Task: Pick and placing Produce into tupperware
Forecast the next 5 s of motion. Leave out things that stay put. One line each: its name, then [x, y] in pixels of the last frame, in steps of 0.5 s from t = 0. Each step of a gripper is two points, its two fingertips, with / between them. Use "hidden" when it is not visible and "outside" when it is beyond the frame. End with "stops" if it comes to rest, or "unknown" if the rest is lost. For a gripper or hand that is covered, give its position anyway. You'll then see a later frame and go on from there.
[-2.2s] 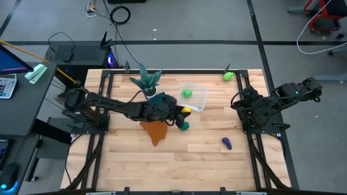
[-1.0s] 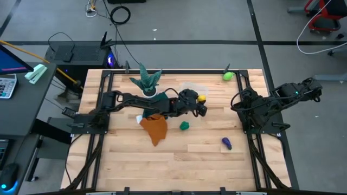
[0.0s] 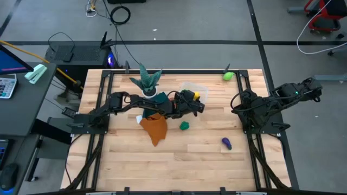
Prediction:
yellow toy lemon: [196, 96] [194, 98] [194, 99] [195, 99] [195, 100] hidden hidden hidden [198, 107] stops
robot's left gripper: [192, 94]/[199, 97] [191, 97]/[197, 100] [191, 98]/[197, 101] [191, 98]/[197, 101] [191, 98]/[197, 101] [191, 99]/[198, 102] [193, 99]/[199, 102] [193, 99]/[198, 103] [172, 108]/[177, 112] [155, 117]/[159, 121] [149, 121]/[153, 124]

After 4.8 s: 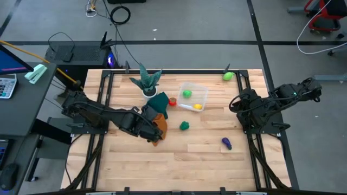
robot's left gripper: [151, 119]/[155, 122] [148, 121]/[152, 125] [148, 121]/[152, 124] [147, 119]/[150, 123] [149, 120]/[152, 123] [150, 126]/[150, 126] [148, 134]/[149, 135] [153, 140]/[153, 141] [153, 136]/[154, 138] stops
robot's right gripper: [230, 108]/[232, 106] [231, 125]/[233, 123] [227, 140]/[231, 136] [225, 143]/[230, 139] [223, 145]/[228, 140] [223, 145]/[228, 140] [223, 145]/[228, 141] [224, 146]/[230, 142] [224, 146]/[230, 142] [223, 145]/[230, 142] [222, 144]/[228, 140]

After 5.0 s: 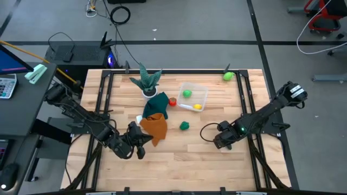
purple toy eggplant: [227, 143] [227, 143] [227, 143] [223, 145] hidden hidden hidden [196, 93] [198, 95] stops
robot's right gripper: [222, 144]/[228, 140] [222, 144]/[228, 140] [223, 145]/[228, 142] [220, 144]/[222, 143] [206, 134]/[209, 132] [197, 109]/[200, 108] [196, 96]/[199, 94] [191, 93]/[194, 91] [195, 95]/[198, 93] [194, 98]/[198, 96] [194, 94]/[198, 91]

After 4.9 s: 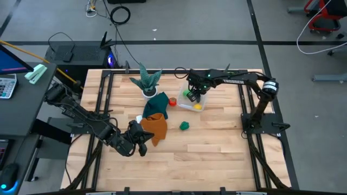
robot's right gripper: [194, 96]/[198, 93] [202, 88]/[206, 85] [220, 87]/[224, 84] [214, 79]/[219, 77] [206, 76]/[210, 73] [213, 67]/[217, 64] [220, 64]/[226, 62] [224, 74]/[230, 72] [221, 74]/[231, 71] [222, 75]/[233, 72] [222, 75]/[233, 74]

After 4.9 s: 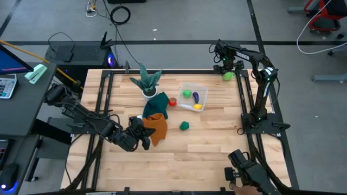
light green toy fruit: [228, 76] [228, 76] [228, 76] [228, 76] [228, 77] [226, 75] [225, 80] [217, 87] [204, 94] [196, 96] [195, 99]
robot's right gripper: [222, 75]/[233, 73] [221, 74]/[231, 75] [223, 80]/[233, 81] [222, 77]/[232, 78] [224, 77]/[230, 77] [221, 75]/[227, 76] [220, 81]/[226, 80] [212, 88]/[219, 87] [197, 94]/[203, 93] [189, 95]/[195, 94] [189, 99]/[195, 97]

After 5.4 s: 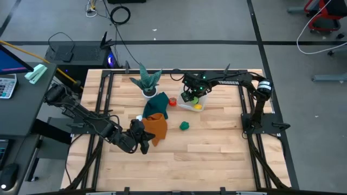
robot's right gripper: [189, 99]/[195, 97] [188, 99]/[195, 96] [188, 100]/[194, 97] [198, 122]/[200, 114] [202, 132]/[200, 123] [194, 135]/[190, 127] [190, 132]/[185, 123] [189, 130]/[184, 122] [187, 131]/[182, 123] stops

